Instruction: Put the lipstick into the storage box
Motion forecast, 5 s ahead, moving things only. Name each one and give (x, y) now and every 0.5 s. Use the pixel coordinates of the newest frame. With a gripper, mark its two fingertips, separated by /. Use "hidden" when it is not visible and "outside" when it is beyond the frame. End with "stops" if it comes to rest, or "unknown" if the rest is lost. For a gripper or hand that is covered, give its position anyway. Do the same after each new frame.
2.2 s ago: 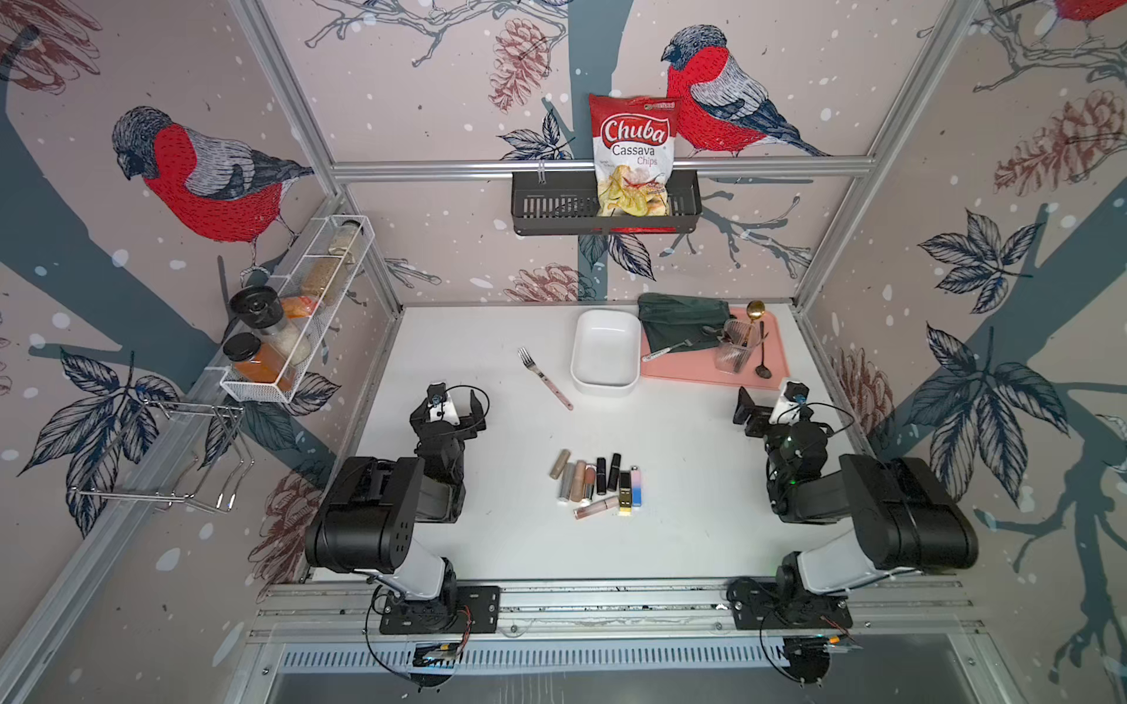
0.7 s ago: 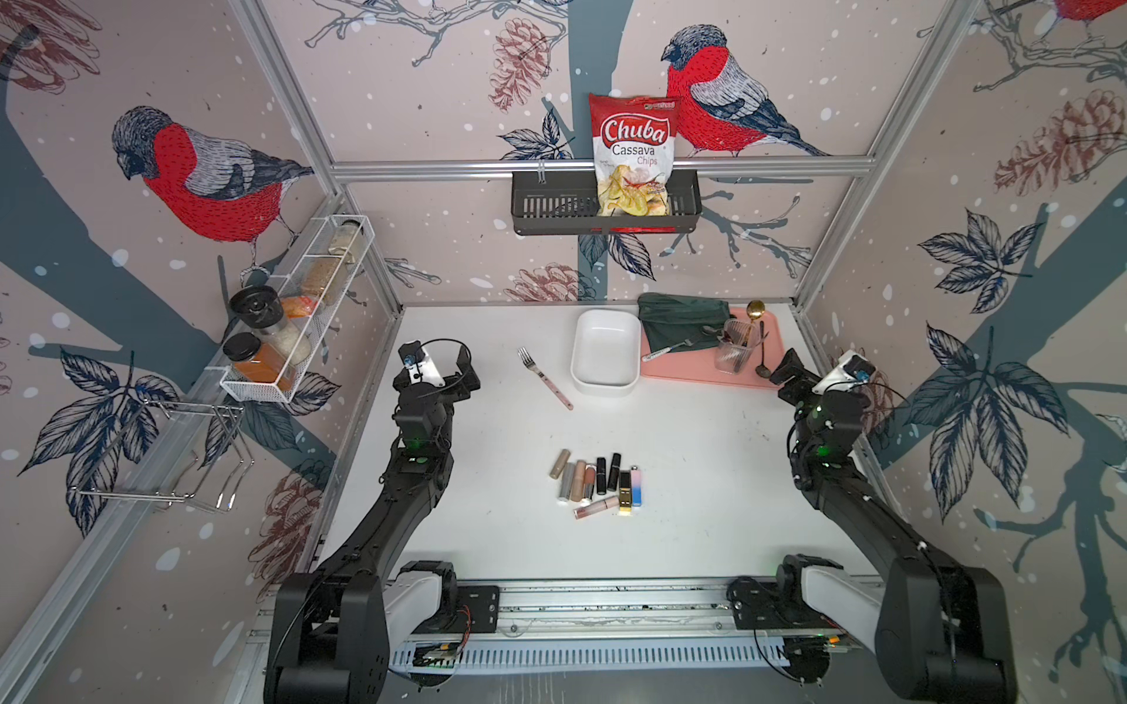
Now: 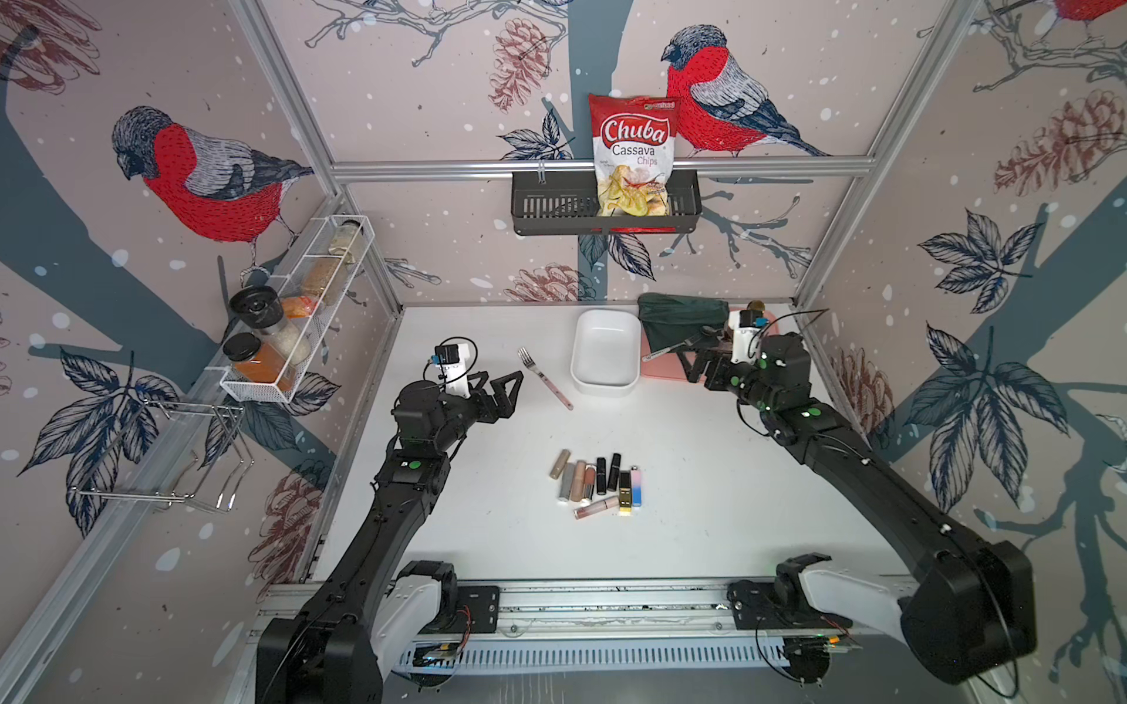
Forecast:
white storage box: (606, 350) (606, 350) (606, 350) (606, 350) (608, 349) (591, 361) (553, 387) (515, 414) (501, 433) (494, 443) (493, 444)
robot's left gripper: (487, 374)/(520, 374) (505, 392)/(537, 394) (501, 394)/(534, 394) (500, 393)/(533, 394) (500, 394)/(533, 394) (500, 394)/(533, 394) (483, 379)/(519, 381) (452, 411)/(491, 406) (444, 426)/(484, 416) (443, 431)/(484, 420) (452, 430)/(489, 419)
robot's right gripper: (679, 349)/(714, 353) (641, 381)/(676, 388) (627, 369)/(657, 378) (631, 365)/(650, 371) (633, 367)/(642, 370) (635, 365)/(638, 366) (608, 360)/(612, 361) (546, 431)/(550, 431) (530, 456)/(534, 457) (518, 456)/(538, 461) (562, 405)/(593, 412)

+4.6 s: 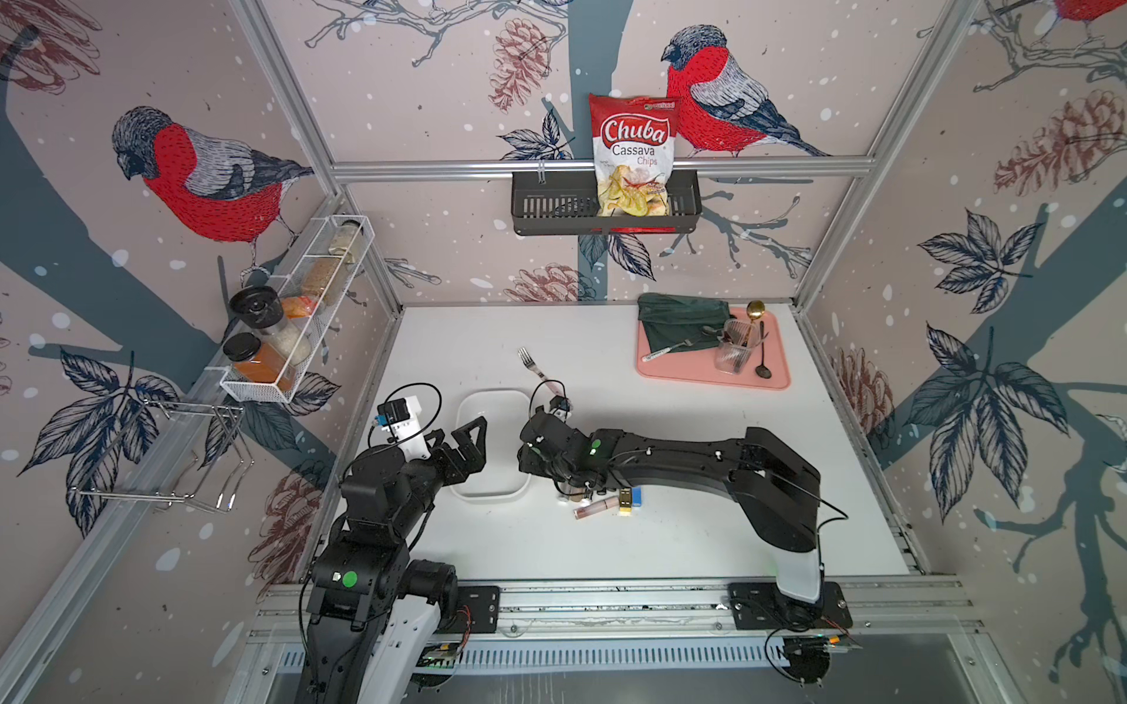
robot's left gripper: (443, 431)/(484, 420) (459, 432)/(495, 422) (507, 441)/(538, 437) (526, 448)/(560, 449) (522, 445)/(558, 447) (541, 457)/(574, 464) stops
robot's right gripper: (518, 453)/(538, 458) (593, 394)/(623, 403) (651, 457)/(685, 459) (649, 488)/(673, 489) (636, 491)/(658, 491) (629, 491)/(652, 491) (637, 484)/(660, 486) (643, 482)/(670, 483) (635, 484)/(662, 484) (631, 483)/(657, 483) (644, 487)/(666, 487)

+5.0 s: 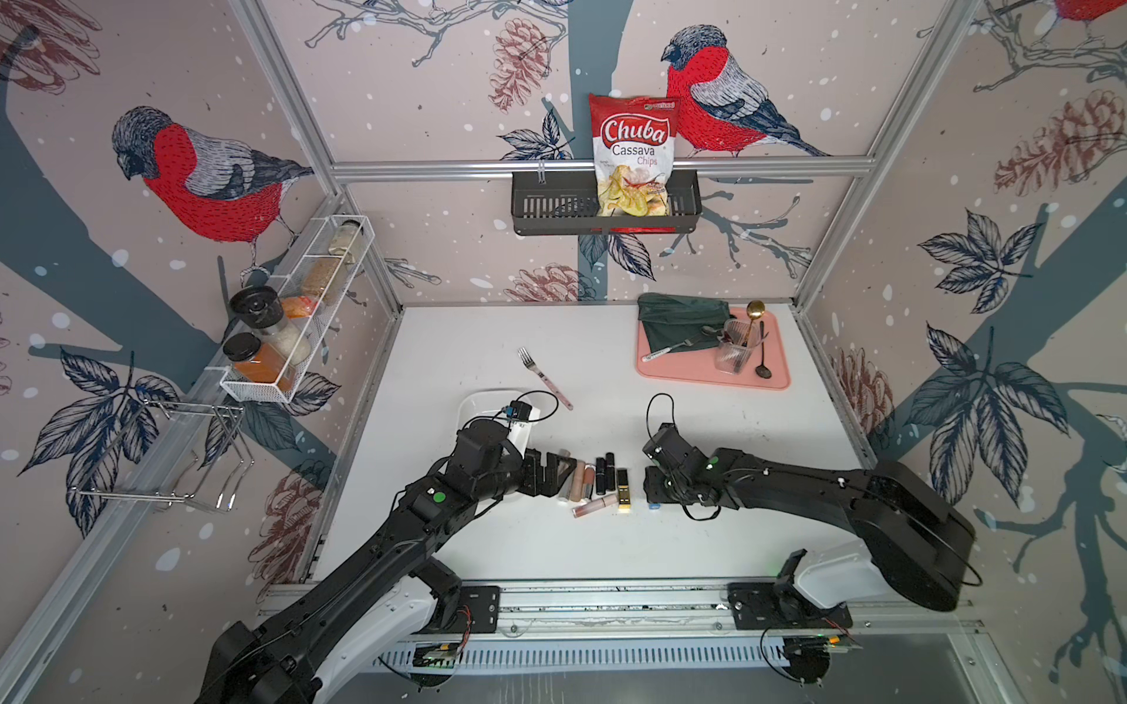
pink and blue lipstick: (652, 489) hidden hidden (667, 438) (655, 420) (638, 409) (623, 411) (620, 410) (622, 411) (599, 401) hidden
robot's left gripper: (541, 455)/(575, 463) (541, 455)/(575, 463) (541, 455)/(574, 463) (539, 447)/(572, 453) (566, 410)/(582, 413) (600, 390)/(609, 395) (613, 390)/(620, 395) (620, 396)/(625, 400) (623, 401)/(625, 403) (611, 397)/(614, 399) (519, 397)/(528, 395)
robot's right gripper: (644, 487)/(666, 487) (647, 494)/(668, 492) (652, 497)/(665, 495) (658, 463)/(667, 463) (657, 418)/(661, 419) (635, 418)/(635, 418) (621, 419)/(620, 418) (619, 417)/(618, 416) (619, 418)/(618, 415) (637, 404)/(638, 400) (629, 416)/(643, 412)

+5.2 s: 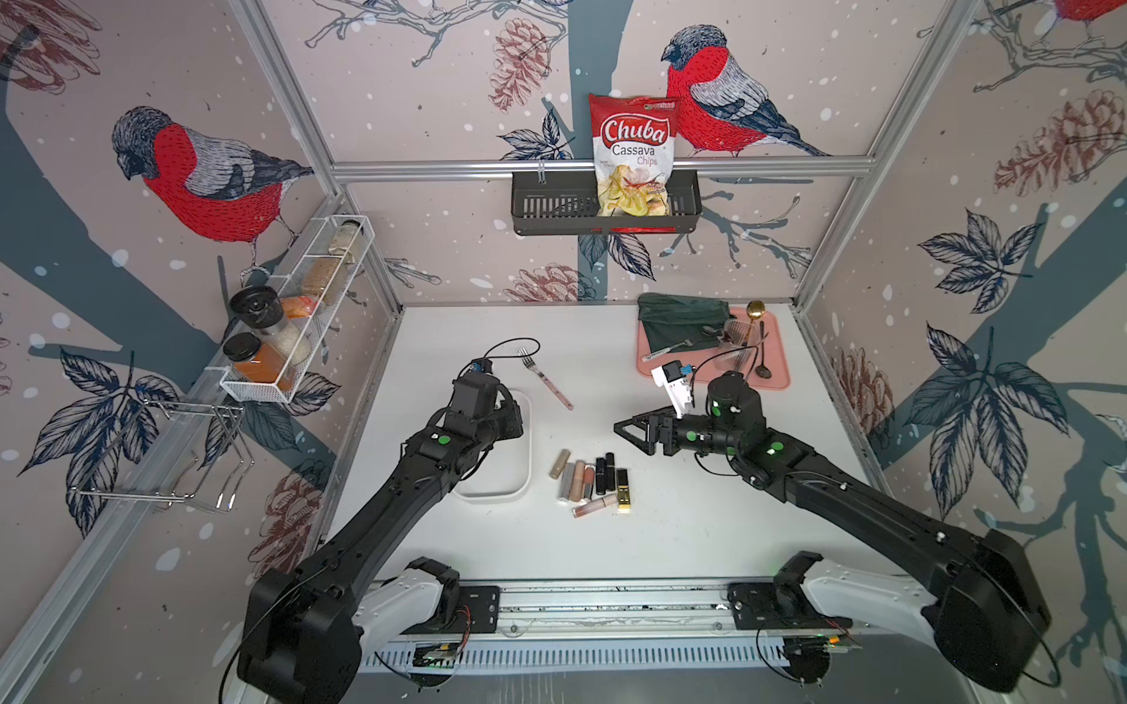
robot's left gripper: (508, 411)/(518, 409) (503, 421)/(512, 420) (509, 429)/(518, 428) (511, 430)/(519, 429) (508, 429)/(524, 427) (505, 424)/(529, 421) (512, 406)/(540, 404) (548, 424)/(573, 427) stops
robot's right gripper: (616, 427)/(633, 420) (617, 433)/(638, 426) (622, 430)/(645, 425) (638, 433)/(665, 433) (641, 437)/(668, 438) (642, 439)/(669, 441) (639, 443)/(669, 444) (633, 475)/(664, 471) (616, 487)/(645, 479) (617, 488)/(644, 480) (629, 495)/(652, 488)

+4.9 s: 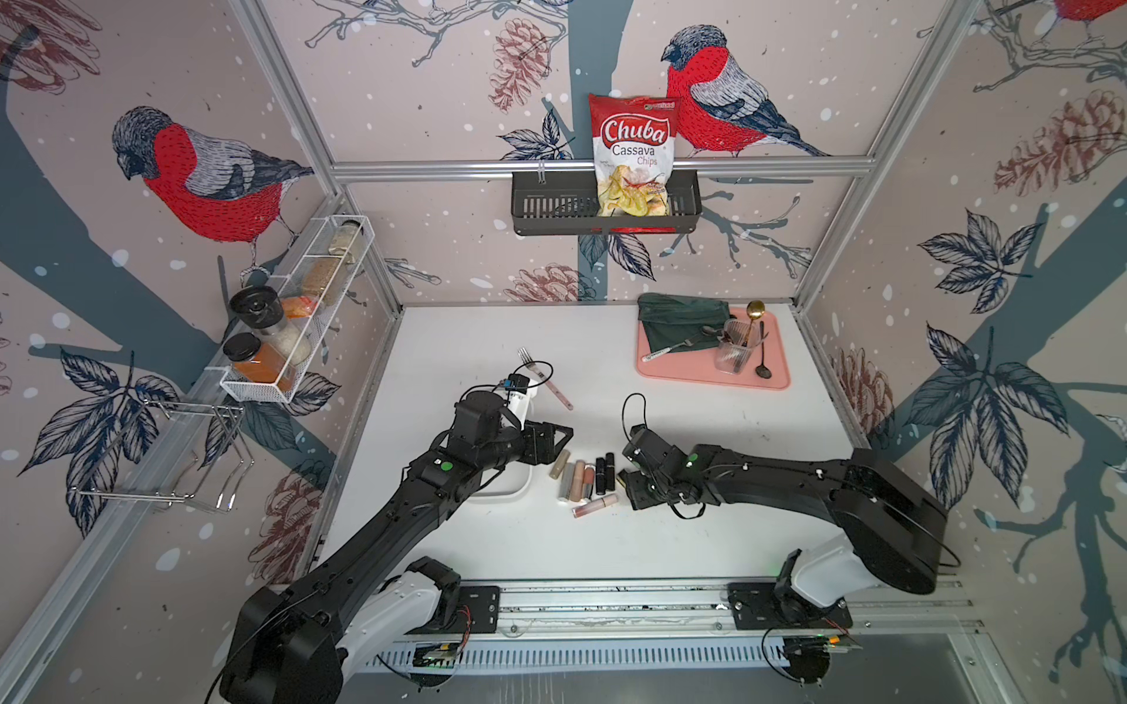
black and gold lipstick: (632, 489) (632, 489) (632, 489) (634, 488) (643, 480) (650, 477) (650, 477) (650, 477) (650, 474) (649, 448) (648, 422)
robot's left gripper: (544, 428)/(572, 432) (544, 429)/(572, 433) (543, 429)/(571, 433) (543, 429)/(571, 433) (545, 429)/(572, 431) (564, 416)/(583, 415) (589, 393)/(594, 394) (587, 391)/(597, 395) (578, 398)/(592, 401) (568, 401)/(583, 403) (571, 400)/(581, 402)
robot's right gripper: (627, 493)/(652, 485) (629, 497)/(649, 491) (624, 496)/(646, 488) (629, 493)/(644, 488) (639, 482)/(652, 480) (656, 439)/(666, 441) (645, 411)/(647, 412) (633, 414)/(649, 416) (640, 480)/(670, 474) (650, 481)/(661, 478) (643, 430)/(647, 430)

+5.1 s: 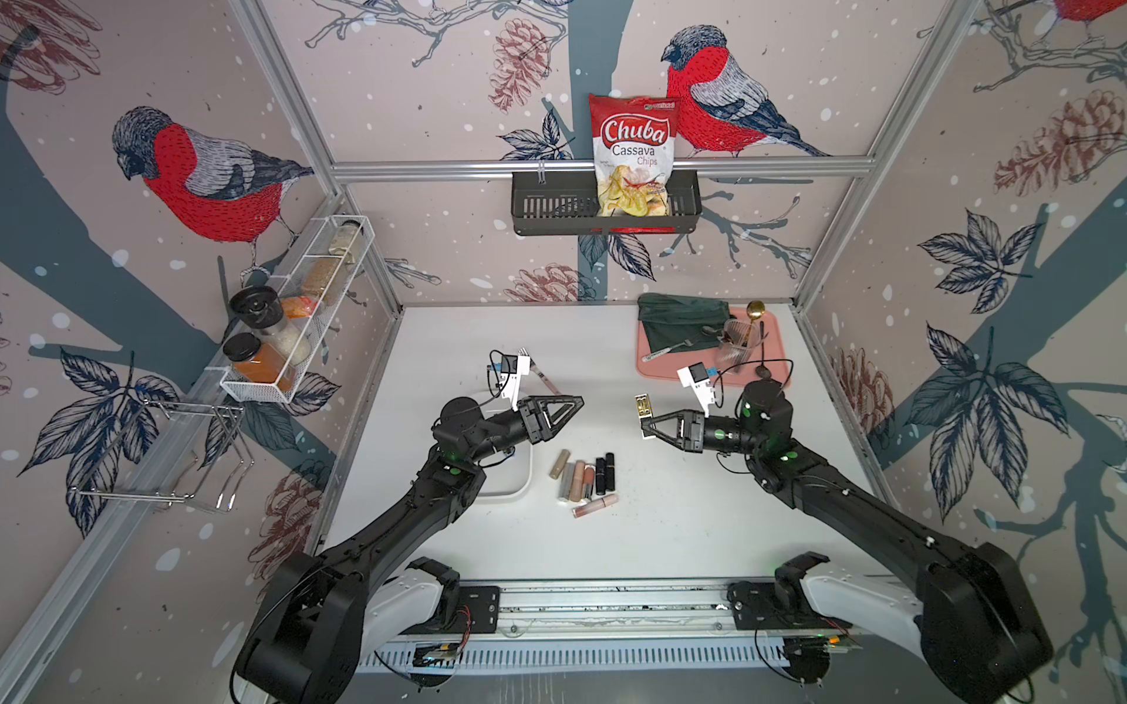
black and gold lipstick: (646, 417) (625, 409) (610, 404) (604, 408) (604, 411) (566, 403) (509, 419) (493, 437) (491, 451) stops
robot's left gripper: (573, 399)/(582, 401) (592, 395)/(598, 399) (600, 389)/(605, 393) (603, 394)/(607, 397) (606, 398)/(608, 400) (555, 374)/(561, 373) (500, 409)/(510, 408) (489, 433)/(499, 432) (489, 442)/(499, 441) (486, 443)/(503, 442) (484, 429)/(509, 427)
robot's right gripper: (642, 424)/(644, 424) (622, 419)/(621, 417) (606, 414)/(605, 413) (603, 418)/(601, 417) (602, 418)/(600, 415) (621, 391)/(631, 387) (601, 436)/(632, 425) (604, 447)/(637, 435) (619, 450)/(651, 439) stops

